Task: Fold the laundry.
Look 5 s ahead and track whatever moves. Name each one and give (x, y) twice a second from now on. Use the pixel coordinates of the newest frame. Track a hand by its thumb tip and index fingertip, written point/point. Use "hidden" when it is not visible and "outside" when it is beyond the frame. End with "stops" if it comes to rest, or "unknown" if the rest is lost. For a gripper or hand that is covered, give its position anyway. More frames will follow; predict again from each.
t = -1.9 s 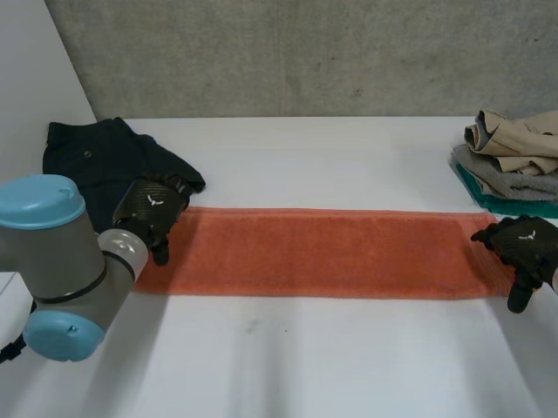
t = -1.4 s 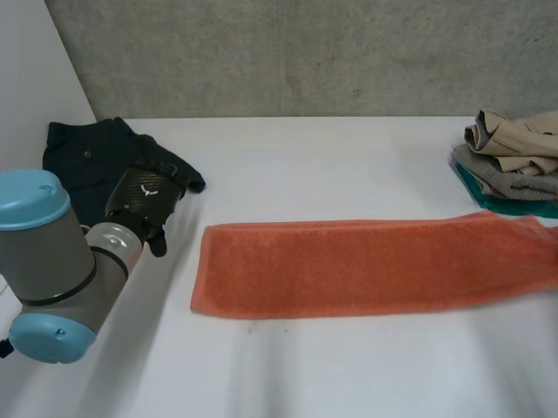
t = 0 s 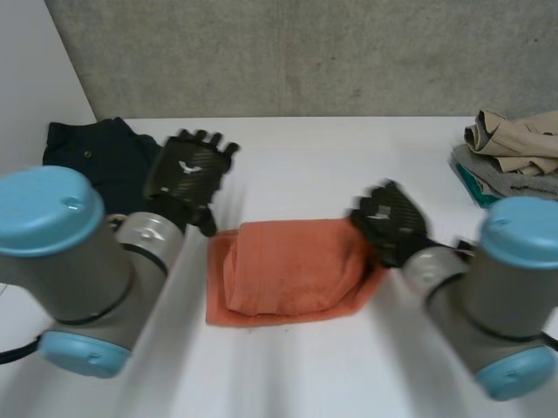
orange towel: (295, 272) (265, 268) (266, 269) (263, 269) (261, 265) (263, 253) (341, 164) (482, 78) (528, 128) stops
dark navy shorts: (105, 181) (105, 181) (105, 181) (105, 181) (105, 181) (105, 181) (105, 181) (105, 181) (105, 181) (123, 180) (170, 177)
left robot hand: (210, 233)/(235, 146) (210, 252)/(226, 167) (245, 271)/(265, 191) (247, 255)/(282, 175) (277, 244)/(327, 160) (269, 239)/(317, 159) (265, 229)/(312, 149) (273, 220)/(320, 138) (289, 221)/(340, 135) (289, 203)/(339, 119) (272, 185)/(308, 122)
right robot hand: (373, 263)/(351, 218) (255, 291)/(229, 241) (315, 286)/(289, 210) (309, 306)/(272, 232) (288, 319)/(250, 252) (294, 287)/(265, 232) (380, 176)/(364, 132) (493, 42)/(488, 4) outside outside outside

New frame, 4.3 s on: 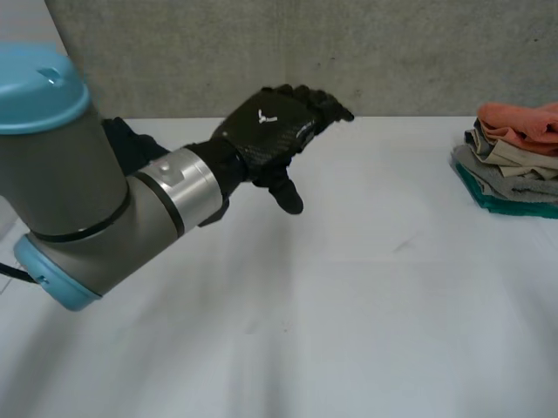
dark navy shorts: (105, 181) (151, 178) (198, 175) (244, 172) (277, 207) (283, 210) (246, 159) (318, 241) (319, 240) (320, 219) (300, 146)
left robot hand: (296, 210)/(351, 118) (279, 192)/(321, 120) (262, 174)/(290, 123) (244, 157)/(259, 126) (197, 224)/(218, 153) (185, 218)/(201, 170) (288, 140)/(309, 104) (375, 254)/(421, 197) (209, 190)/(229, 124) (212, 211)/(219, 181) outside
right robot hand: outside outside outside (489, 229)/(464, 149) (483, 248)/(457, 168) (471, 261)/(443, 181) (477, 257)/(454, 175) (474, 230)/(454, 150) (375, 206)/(353, 134) (371, 192)/(354, 159) outside

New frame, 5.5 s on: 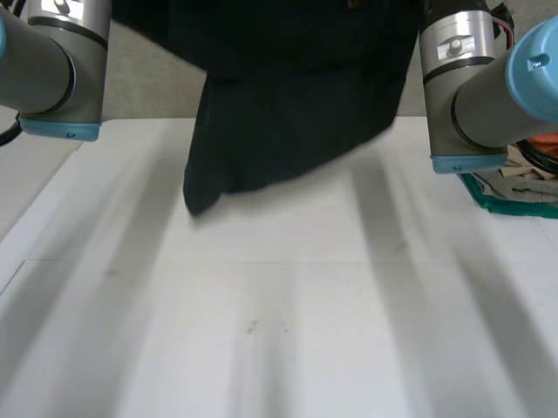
dark navy shorts: (279, 74) (283, 187) (305, 300) (305, 225) (314, 224) (340, 233) (295, 233) (291, 253) (291, 255) (306, 243) (392, 182)
left robot hand: outside (205, 231)/(218, 187) (166, 408)/(199, 366) (211, 170)/(227, 138) (225, 203)/(248, 134) (221, 215)/(246, 138) (219, 212)/(240, 130) (261, 211)/(278, 129) (265, 271)/(290, 202) (299, 192)/(354, 110) (301, 185)/(357, 99)
right robot hand: outside (371, 209)/(354, 172) (427, 348)/(413, 324) (405, 205)/(391, 176) (420, 226)/(401, 189) (475, 246)/(456, 207) (248, 280)/(226, 254) (353, 236)/(333, 155) (348, 288)/(322, 221) (334, 323)/(290, 244) outside

